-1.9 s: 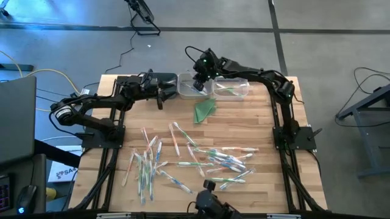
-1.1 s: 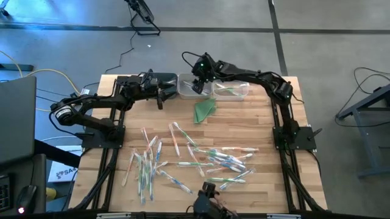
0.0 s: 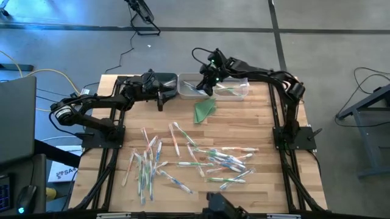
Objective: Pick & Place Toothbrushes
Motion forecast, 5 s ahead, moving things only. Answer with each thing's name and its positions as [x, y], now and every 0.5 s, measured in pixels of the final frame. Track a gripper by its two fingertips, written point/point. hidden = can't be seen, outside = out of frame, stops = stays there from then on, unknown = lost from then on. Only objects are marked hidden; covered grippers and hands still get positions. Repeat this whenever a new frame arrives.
robot's left gripper: [175, 90]/[176, 96] [175, 90]/[176, 96] [175, 91]/[176, 96] [173, 89]/[174, 95] [173, 98]/[173, 105] [171, 103]/[172, 109] [169, 110]/[171, 115] [158, 117]/[162, 121] [156, 130]/[161, 135] [151, 139]/[157, 143] [151, 139]/[156, 143]
robot's right gripper: [197, 88]/[197, 87] [204, 85]/[204, 85] [216, 87]/[216, 87] [220, 90]/[220, 90] stops

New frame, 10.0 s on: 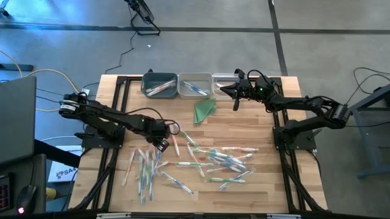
wrapped orange toothbrush: [151, 147] [152, 134] [158, 121] [166, 108] [174, 95] [182, 86] [183, 82] [178, 82] [170, 84] [162, 87] [160, 88]
robot's left gripper: [158, 140]/[159, 142] [163, 125]/[164, 127] [174, 116]/[175, 118] [182, 108]/[182, 110] [188, 96]/[189, 98] [193, 84]/[194, 86] [193, 79]/[193, 81] [192, 78]/[192, 80] [180, 72]/[182, 74] [168, 70]/[170, 72] [162, 73]/[163, 74]

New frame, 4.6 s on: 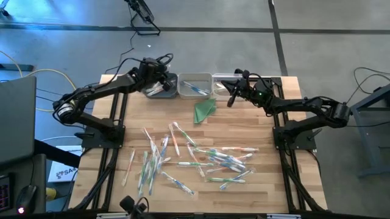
robot's left gripper: [166, 70]/[168, 72] [162, 74]/[164, 75] [164, 78]/[165, 79] [164, 79]/[166, 81] [164, 79]/[166, 82] [164, 78]/[167, 82] [164, 78]/[167, 82] [165, 77]/[168, 81] [169, 79]/[172, 83] [175, 94]/[177, 99] [179, 103]/[180, 109]

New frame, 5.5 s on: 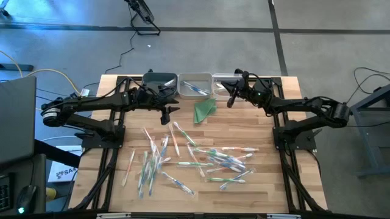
robot's left gripper: [179, 103]/[180, 108] [179, 103]/[180, 108] [184, 103]/[184, 109] [184, 103]/[185, 108] [187, 105]/[187, 110] [184, 113]/[183, 118] [186, 121]/[184, 126] [183, 127]/[181, 132] [182, 131]/[180, 135] stops
robot's right gripper: [221, 83]/[221, 83] [221, 84]/[221, 83] [219, 90]/[219, 90] [233, 86]/[233, 86] [237, 84]/[237, 84] stops

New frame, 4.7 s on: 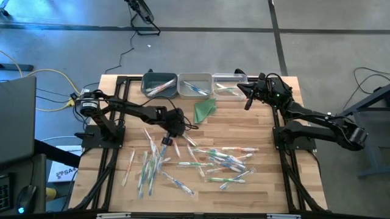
wrapped green toothbrush: [185, 135] [185, 129] [185, 123] [184, 116] [180, 105] [182, 106] [182, 107] [181, 107] [181, 108] stops
robot's left gripper: [181, 133]/[180, 135] [181, 133]/[181, 133] [181, 131]/[181, 132] [180, 114]/[180, 114] [180, 103]/[180, 103] [176, 103]/[176, 103] [175, 105]/[176, 109] [173, 107]/[174, 110] [173, 110]/[174, 112] [175, 116]/[175, 116] [175, 113]/[175, 113]

